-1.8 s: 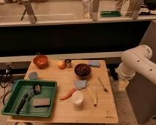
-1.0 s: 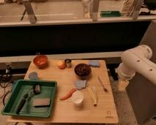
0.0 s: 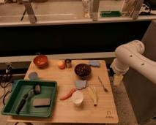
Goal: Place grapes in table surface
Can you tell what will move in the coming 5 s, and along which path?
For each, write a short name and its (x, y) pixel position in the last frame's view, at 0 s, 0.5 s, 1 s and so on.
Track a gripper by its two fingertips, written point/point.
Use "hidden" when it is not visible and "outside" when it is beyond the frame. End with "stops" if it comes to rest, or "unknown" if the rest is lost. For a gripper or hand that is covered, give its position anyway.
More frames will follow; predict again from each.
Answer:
robot's right gripper: (115, 85)/(111, 68) (111, 81)/(105, 65) (105, 78)/(99, 62) (98, 76)/(93, 61) (94, 76)/(89, 62) (92, 75)/(87, 61) (92, 74)/(87, 61) (93, 73)/(88, 60) stops

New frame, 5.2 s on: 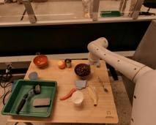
robot's right gripper: (92, 73)/(88, 60) (91, 73)/(88, 60) (90, 72)/(88, 62) (90, 68)/(89, 63) (90, 67)/(89, 64) (90, 71)/(88, 60) (89, 72)/(85, 59) (88, 72)/(84, 59) (86, 72)/(82, 61) (86, 73)/(82, 62) (86, 74)/(82, 64)

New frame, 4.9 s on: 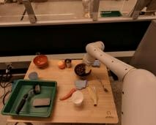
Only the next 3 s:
robot's right gripper: (86, 74)/(82, 63) (87, 75)/(82, 65) (86, 76)/(81, 66) (86, 76)/(81, 66) (85, 76)/(80, 68) (84, 72)/(83, 70) (83, 69)/(83, 68)

